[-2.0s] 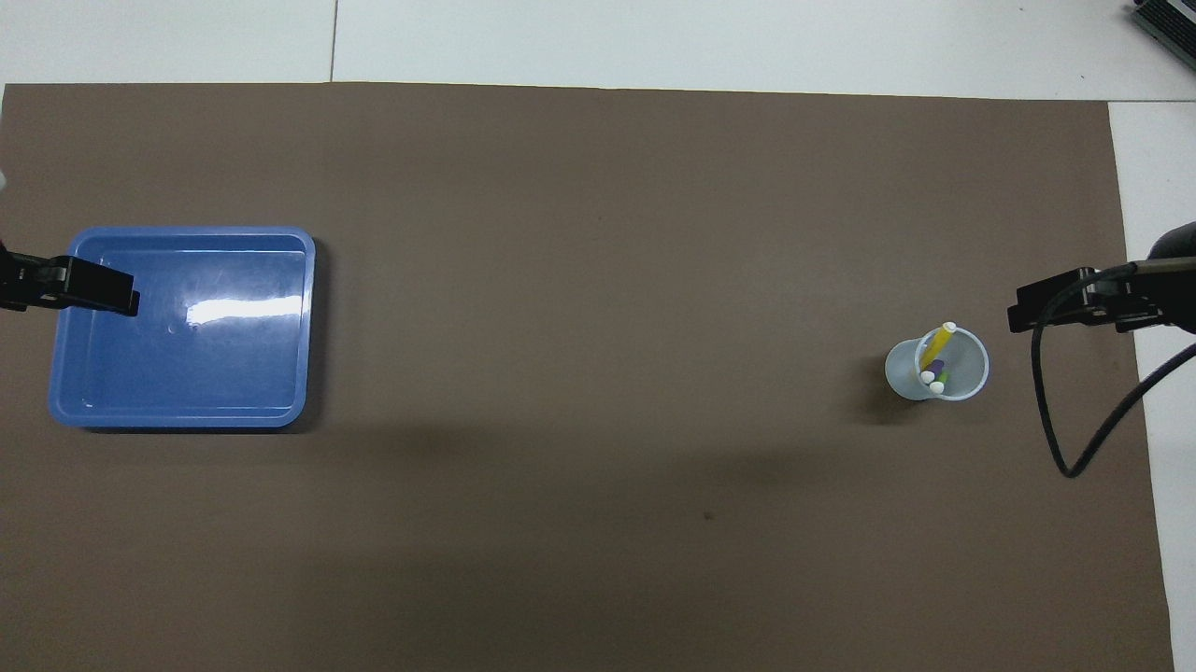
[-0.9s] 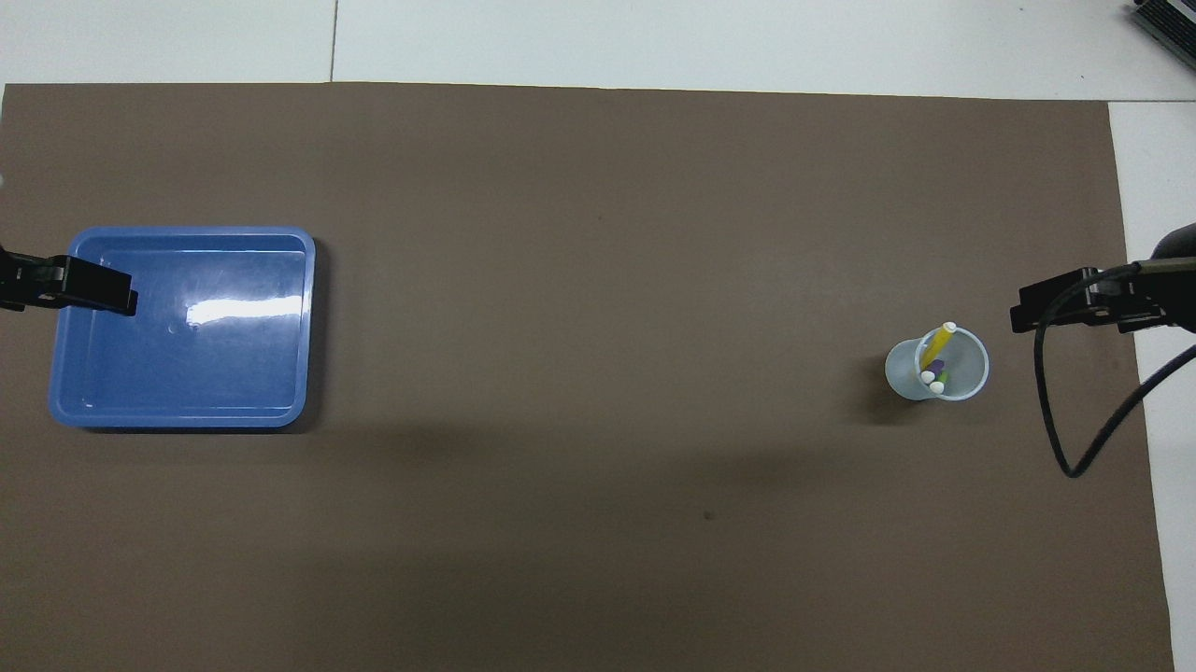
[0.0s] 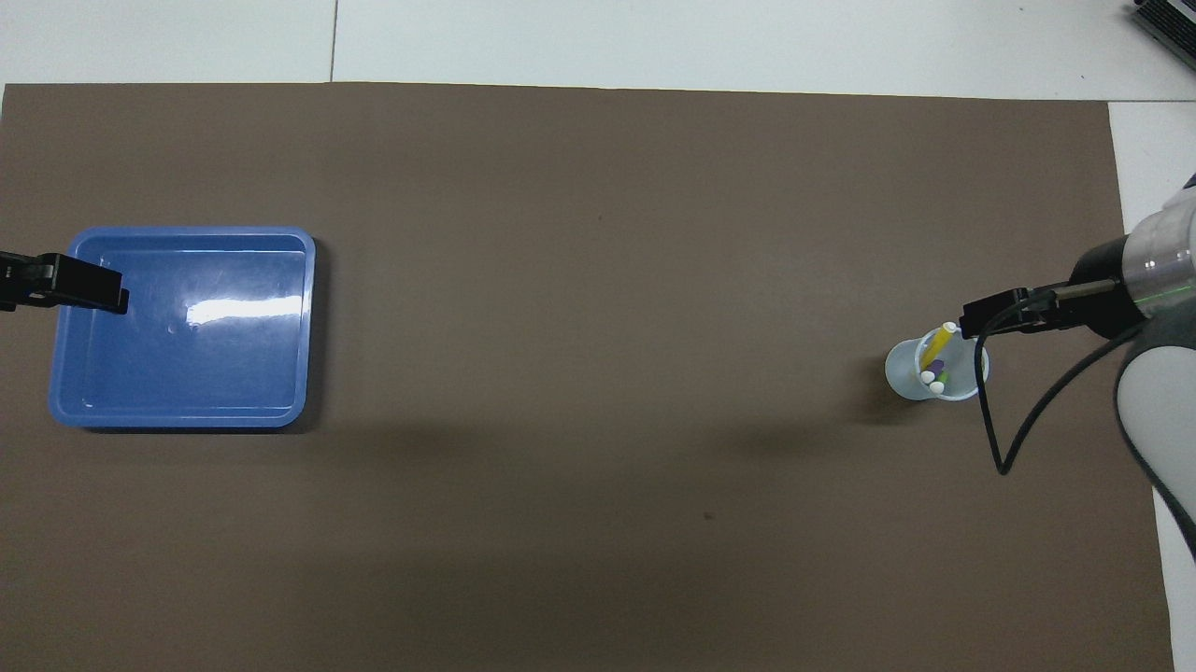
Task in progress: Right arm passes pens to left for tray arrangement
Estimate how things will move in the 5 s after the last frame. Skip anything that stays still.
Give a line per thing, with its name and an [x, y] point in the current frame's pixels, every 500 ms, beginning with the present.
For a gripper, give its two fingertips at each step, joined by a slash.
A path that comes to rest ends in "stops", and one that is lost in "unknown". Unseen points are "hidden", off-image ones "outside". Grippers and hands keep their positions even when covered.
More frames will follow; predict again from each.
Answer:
yellow pen: [933, 351] [933, 351] [933, 351] [933, 351] [933, 351] [933, 351] [933, 351] [933, 351] [936, 350] [963, 346] [986, 336]
robot's left gripper: [115, 300]/[9, 298] [101, 302]/outside [108, 297]/[2, 300] [111, 297]/[5, 299] [111, 299]/[7, 302] [114, 306]/[10, 310] [111, 300]/[10, 307] [116, 293]/[17, 307] [138, 296]/[39, 308] [147, 297]/[51, 312] [160, 300]/[69, 321]
robot's right gripper: [1057, 320]/[968, 328] [1031, 295]/[955, 317] [1030, 278]/[961, 308] [996, 293]/[948, 311] [993, 313]/[942, 319] [979, 326]/[931, 325] [965, 337]/[930, 335] [961, 335]/[933, 334] [953, 334]/[940, 334] [962, 333]/[949, 333] [1023, 297]/[1009, 303]

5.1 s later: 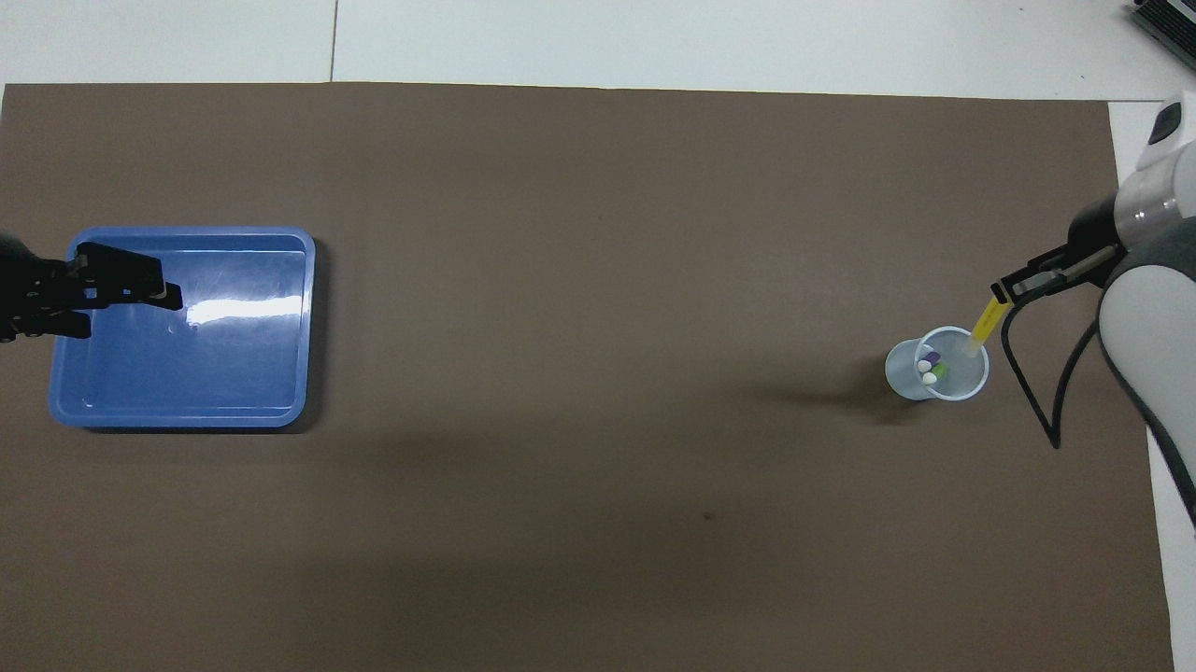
yellow pen: [985, 325] [911, 321] [710, 296] [636, 283] [546, 260] [506, 262] [501, 269] [506, 265] [508, 265] stops
robot's left gripper: [168, 297]/[80, 323] [223, 276]/[161, 329] [275, 233]/[247, 315] [337, 211]/[344, 306] [414, 224]/[437, 317] [465, 234]/[495, 326] [482, 236]/[513, 325] [488, 234]/[519, 320] [496, 237]/[523, 311] [513, 248]/[530, 295] [523, 260]/[530, 279]
robot's right gripper: [1017, 288]/[1003, 294] [904, 282]/[889, 281] [762, 271]/[749, 262] [639, 267]/[630, 253] [576, 263]/[571, 247] [547, 281]/[541, 265] [551, 279]/[545, 263] [555, 276]/[550, 260] stops

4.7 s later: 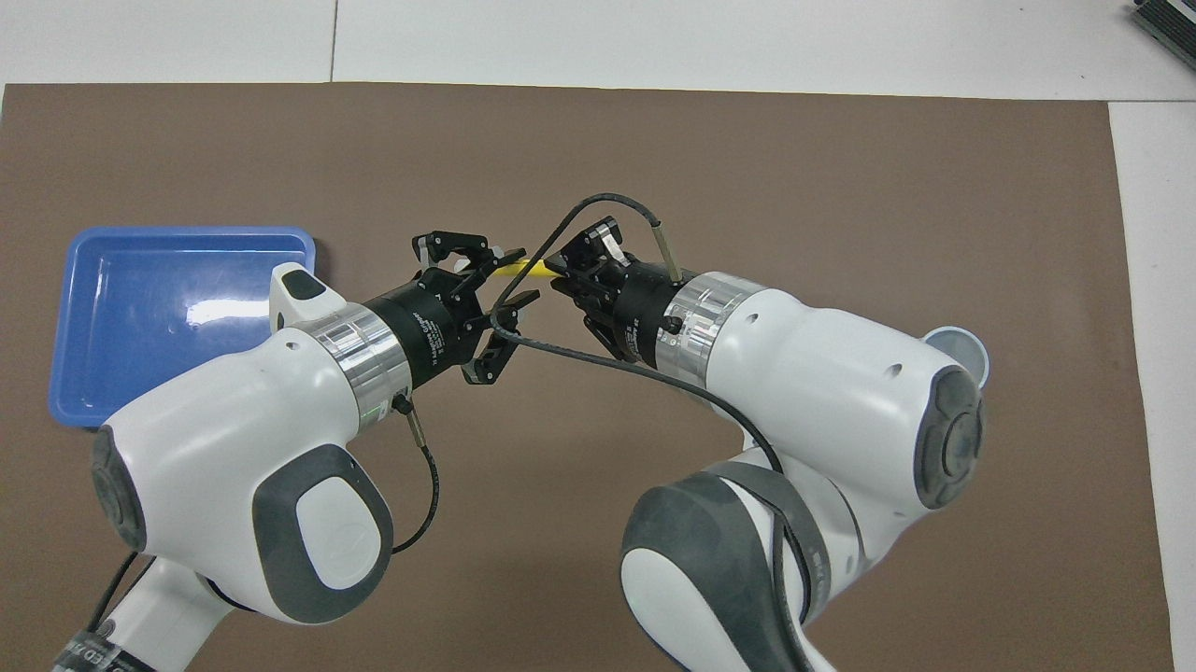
yellow pen: [510, 267] [516, 276] [521, 285] [529, 298] [518, 328] [447, 369] [334, 396] [269, 389] [255, 374] [268, 358] [263, 352]
robot's left gripper: [517, 249]/[530, 288] [525, 262]/[531, 279] [527, 264]/[533, 281] [533, 275]/[538, 292] [516, 332]/[511, 348] [449, 390]/[437, 399] [337, 401]/[323, 404] [278, 399]/[263, 400] [261, 376]/[248, 377] [280, 360]/[267, 360] [264, 356]/[251, 356]
robot's right gripper: [560, 277]/[554, 261] [563, 283]/[556, 268] [564, 285]/[556, 266] [611, 329]/[569, 261] [755, 358]/[686, 322] [876, 348]/[797, 349] [959, 337]/[884, 363] [955, 355]/[893, 381] [958, 357]/[903, 379] [957, 360]/[908, 375] [947, 362]/[915, 371]

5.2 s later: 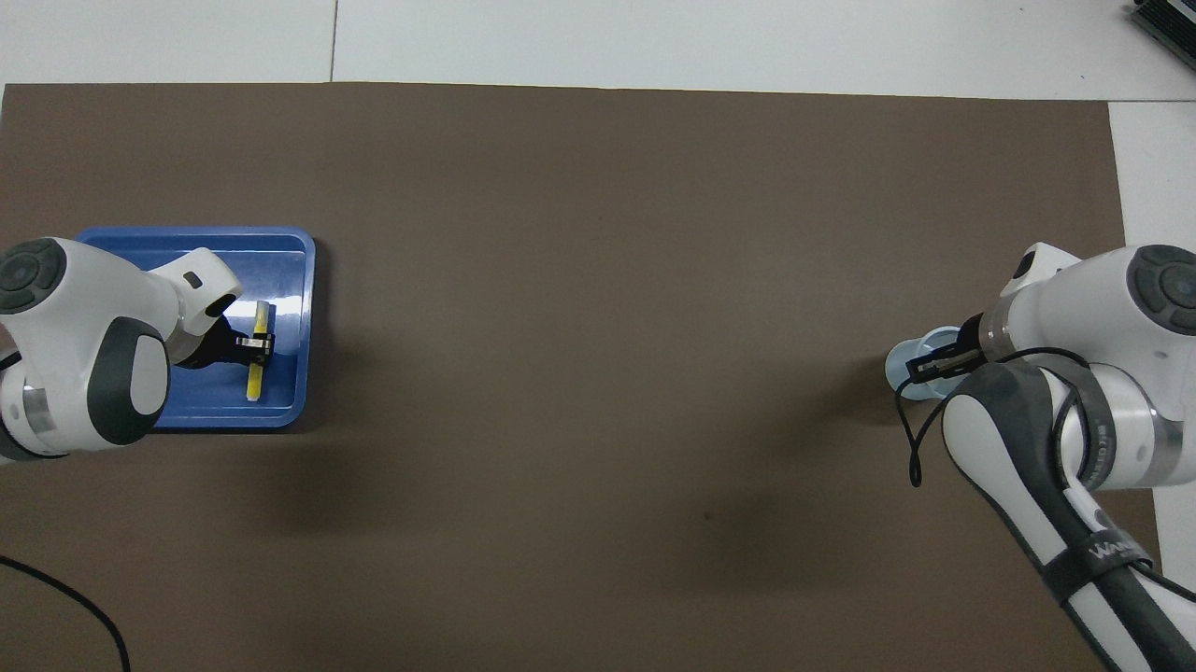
purple pen: hidden [929, 358] [936, 350] [941, 334] [850, 338] [716, 307] [635, 289] [568, 286] [541, 298] [532, 304] [527, 307]
robot's left gripper: [249, 356]/[236, 356] [246, 351]/[234, 351] [257, 340]/[228, 340] [267, 331]/[220, 335] [258, 305]/[203, 318] [285, 253]/[238, 302] [325, 219]/[302, 290] [379, 183]/[387, 260] [460, 210]/[468, 287] [472, 227]/[483, 302] [529, 264]/[540, 329]
robot's right gripper: [945, 360]/[917, 369] [950, 354]/[936, 358] [974, 347]/[960, 353] [983, 325]/[968, 333] [860, 327]/[845, 331] [745, 307]/[731, 304] [664, 302]/[652, 294] [590, 302]/[579, 292] [559, 318]/[548, 308] [552, 324]/[541, 314] [545, 329]/[534, 320]

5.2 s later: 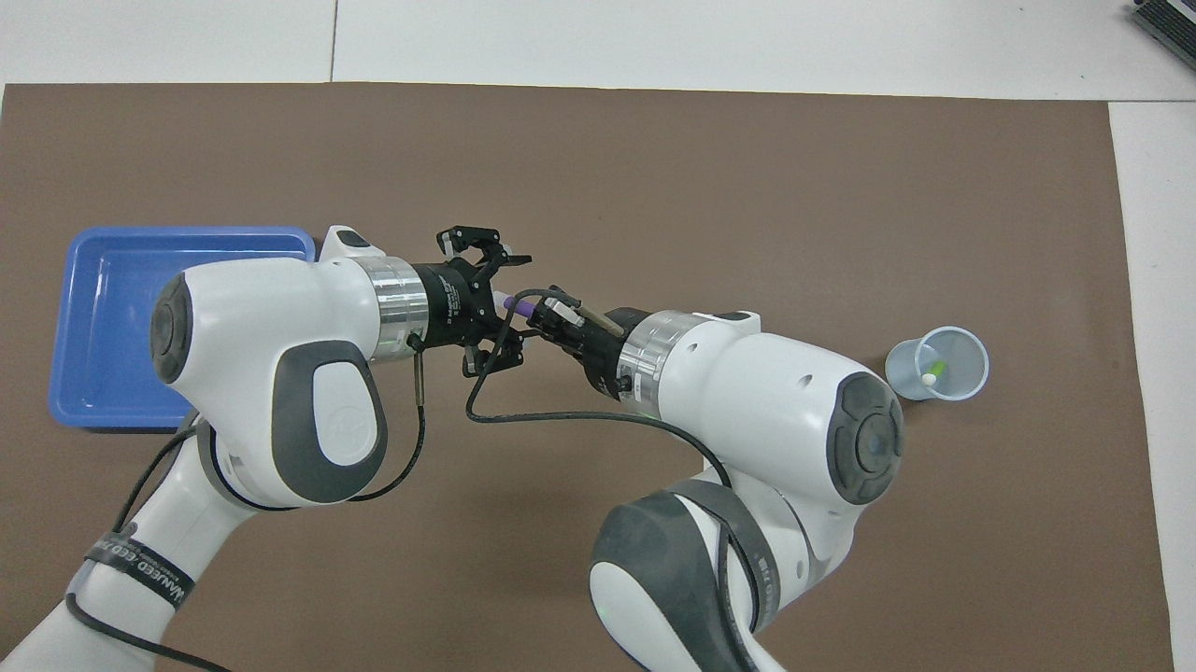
purple pen: [525, 308] [525, 312] [519, 316] [514, 319] [520, 333] [479, 351] [379, 356] [252, 352] [164, 345] [163, 333] [167, 327]
robot's left gripper: [538, 278]/[541, 337] [536, 287]/[535, 347] [529, 293]/[528, 338] [526, 306]/[525, 322] [530, 318]/[529, 333] [506, 343]/[500, 357] [386, 348]/[375, 357] [246, 345]/[232, 348] [174, 342]/[159, 342] [178, 330]/[164, 329] [173, 325]/[160, 324]
robot's right gripper: [543, 331]/[532, 321] [543, 330]/[532, 321] [543, 330]/[532, 321] [545, 330]/[534, 321] [553, 335]/[530, 315] [691, 326]/[628, 286] [826, 351]/[751, 350] [922, 362]/[854, 395] [944, 374]/[889, 408] [937, 376]/[894, 403] [945, 375]/[910, 397]

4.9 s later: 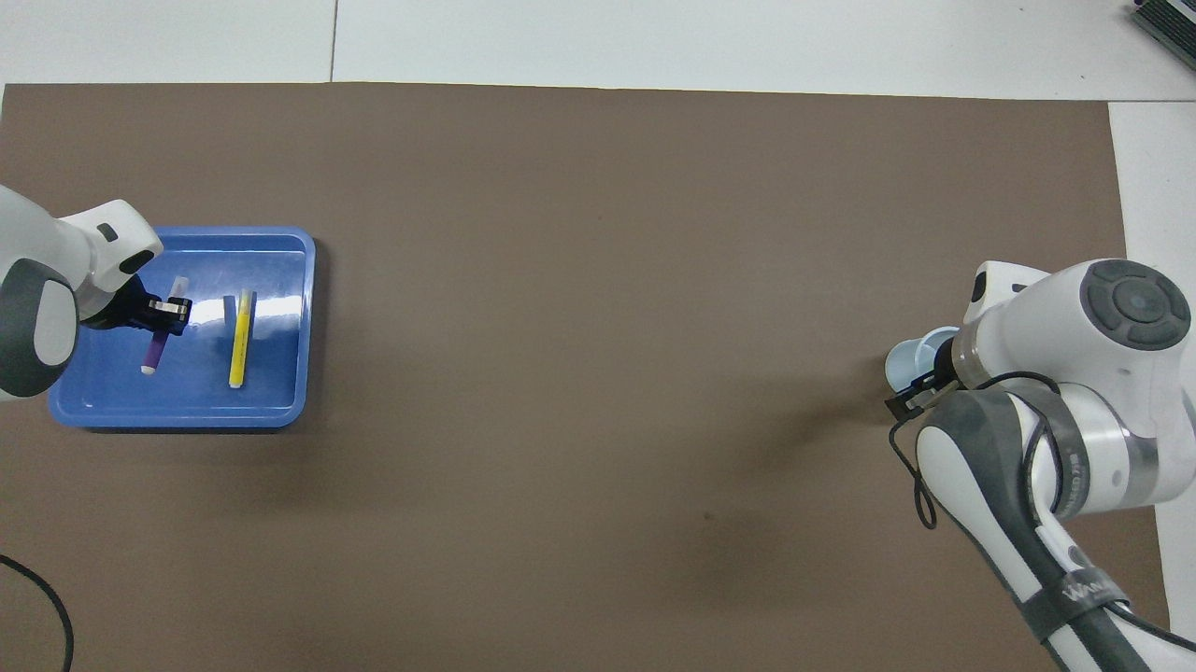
green pen: hidden [936, 370] [938, 370] [949, 370] [986, 358] [961, 337] [895, 334] [800, 327] [663, 307] [593, 305] [551, 303]
robot's left gripper: [172, 325]/[159, 324] [183, 325]/[170, 324] [188, 324]/[174, 323] [226, 320]/[179, 324] [216, 299]/[151, 305] [228, 284]/[164, 298] [272, 248]/[218, 291] [307, 205]/[278, 280] [378, 200]/[359, 283] [438, 224]/[429, 311] [497, 236]/[494, 321]
robot's right gripper: [941, 375]/[903, 399] [943, 378]/[922, 392] [950, 373]/[936, 382] [999, 376]/[988, 385] [1031, 366]/[1021, 376] [1009, 337]/[998, 346] [936, 327]/[924, 335] [835, 320]/[821, 321] [690, 324]/[678, 317] [617, 319]/[606, 311] [581, 319]/[570, 310]

